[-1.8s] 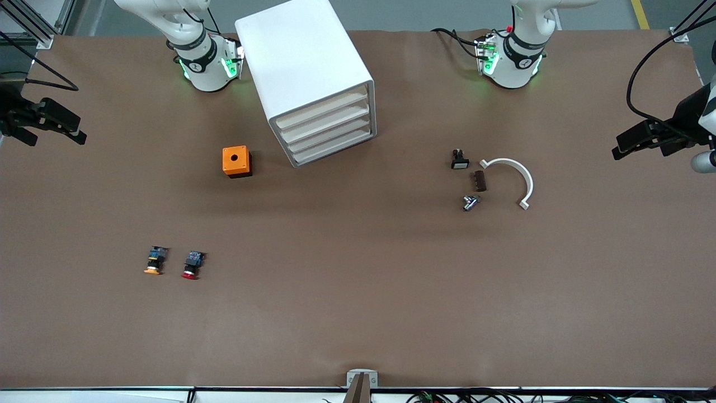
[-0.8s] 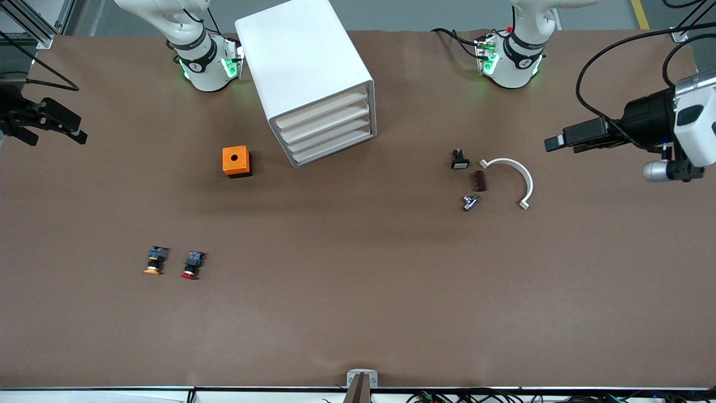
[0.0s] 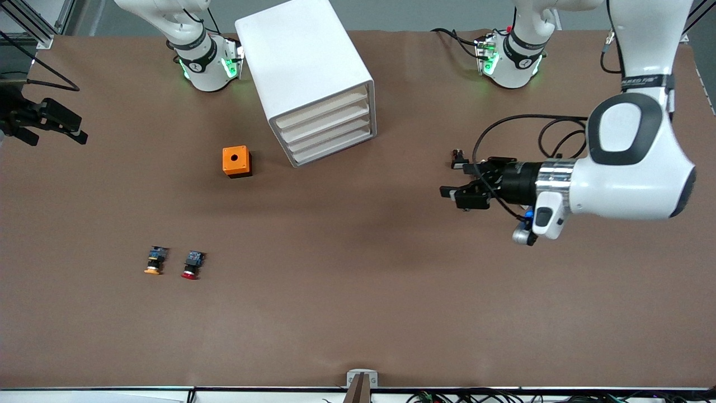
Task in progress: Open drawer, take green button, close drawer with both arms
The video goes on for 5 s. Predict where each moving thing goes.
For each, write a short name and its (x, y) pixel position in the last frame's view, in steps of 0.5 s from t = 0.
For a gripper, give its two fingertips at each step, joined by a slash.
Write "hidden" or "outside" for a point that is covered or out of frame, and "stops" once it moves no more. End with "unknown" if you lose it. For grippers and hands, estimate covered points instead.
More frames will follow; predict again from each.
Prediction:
robot's left gripper: (440, 191)/(461, 169) (415, 205)/(434, 178) (397, 205)/(413, 174) (380, 205)/(391, 174) (372, 192)/(377, 163) (365, 171)/(367, 148) (363, 159)/(362, 144) (359, 141)/(358, 131) (358, 129)/(358, 121) (355, 120)/(354, 113) (352, 113)/(352, 111)
robot's right gripper: (39, 142)/(84, 140) (39, 142)/(85, 140) (35, 142)/(81, 140) (50, 155)/(93, 154) (70, 176)/(110, 175) (76, 190)/(114, 190) (89, 186)/(125, 190) (118, 179)/(153, 189) (151, 172)/(184, 187) (186, 165)/(217, 186) (223, 161)/(251, 184)

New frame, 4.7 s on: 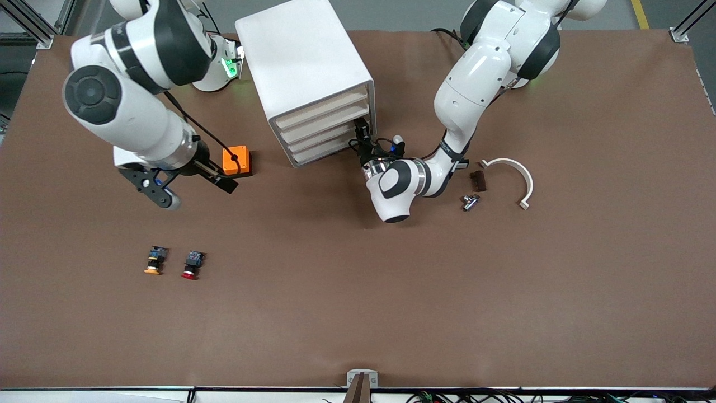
white drawer: (317, 118) (317, 118) (317, 118) (326, 134) (332, 149) (337, 157) stops
green push button: hidden hidden hidden (347, 140) (354, 151) (358, 160) (358, 160) (358, 160) (358, 160) (357, 161) (328, 190)
robot's left gripper: (354, 117)/(353, 112) (352, 114)/(352, 112) (355, 118)/(355, 117) (362, 145)/(362, 143) (369, 160)/(369, 158) (374, 170)/(373, 165) (378, 188)/(382, 170) (382, 207)/(393, 182) (395, 226)/(412, 199) (418, 247)/(439, 226) (417, 258)/(443, 241)
robot's right gripper: (202, 163)/(231, 186) (235, 159)/(262, 182) (260, 157)/(285, 181) (285, 157)/(308, 181) (325, 155)/(347, 177) (333, 152)/(356, 173) (345, 148)/(366, 169) (348, 146)/(368, 167) (352, 151)/(369, 167) (357, 155)/(365, 164) (320, 181)/(332, 189)

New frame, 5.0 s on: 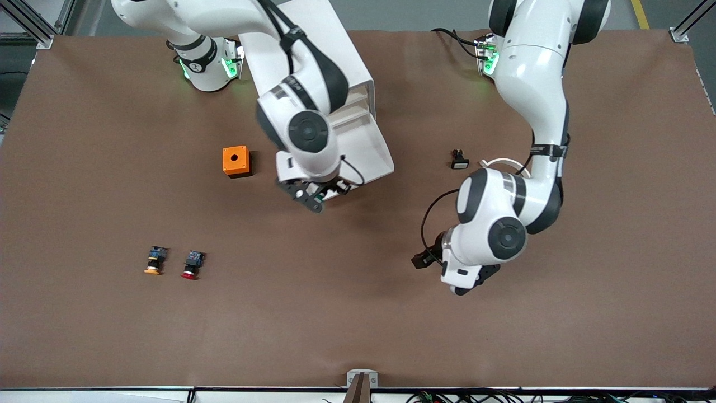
white drawer: (337, 157) (337, 157) (337, 157) (337, 157) (334, 152) (327, 136) (320, 124) (317, 118) stops
green push button: (330, 189) (273, 224) (235, 251) (228, 261) stops
robot's left gripper: (417, 258)/(443, 241) (400, 251)/(426, 235) (367, 227)/(394, 213) (348, 210)/(375, 197) (335, 195)/(362, 184) (324, 181)/(351, 170) (313, 169)/(339, 156) (310, 161)/(334, 147) (307, 156)/(331, 141) (307, 157)/(331, 143) (314, 178)/(340, 162)
robot's right gripper: (322, 180)/(334, 188) (261, 219)/(274, 223) (227, 247)/(240, 248) (224, 259)/(237, 260) (220, 260)/(233, 261) (208, 261)/(238, 263) (174, 249)/(208, 249) (112, 221)/(149, 223) (81, 196)/(121, 197) (71, 187)/(112, 187) (54, 185)/(98, 186)

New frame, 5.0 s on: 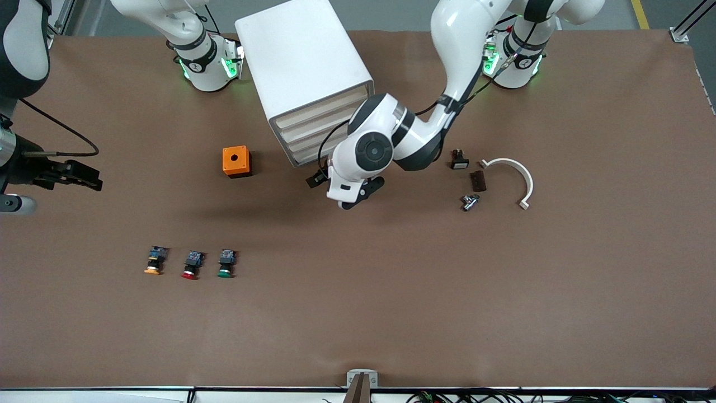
robot's left gripper: (314, 178)/(340, 161) (359, 157)/(393, 143) (475, 150)/(513, 144) (563, 162)/(604, 159) (577, 181)/(615, 177) (602, 154)/(643, 152) (616, 140)/(661, 139) (618, 142)/(666, 142) (613, 161)/(661, 161) (610, 174)/(658, 174) (613, 173)/(660, 173)
robot's right gripper: (54, 185)/(98, 186) (58, 178)/(103, 178) (44, 159)/(90, 159) (46, 152)/(92, 151) (43, 152)/(88, 151) (40, 152)/(86, 151) (42, 152)/(87, 151) (35, 153)/(82, 152) (32, 154)/(80, 153) (29, 148)/(77, 147) (29, 147)/(77, 145)

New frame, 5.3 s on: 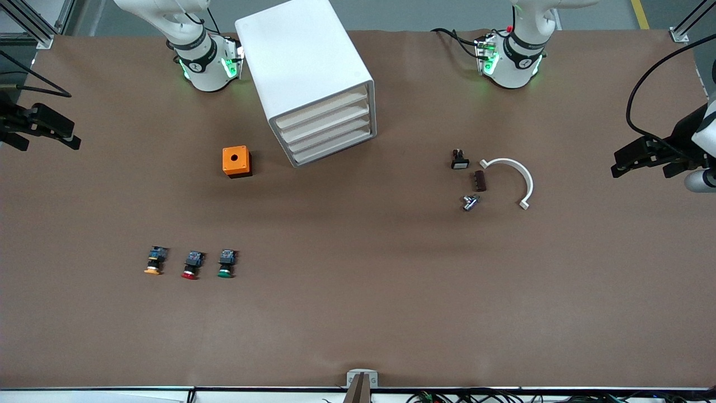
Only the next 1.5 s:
robot's left gripper: (614, 173)/(662, 173) (619, 170)/(667, 170) (628, 162)/(677, 161) unknown

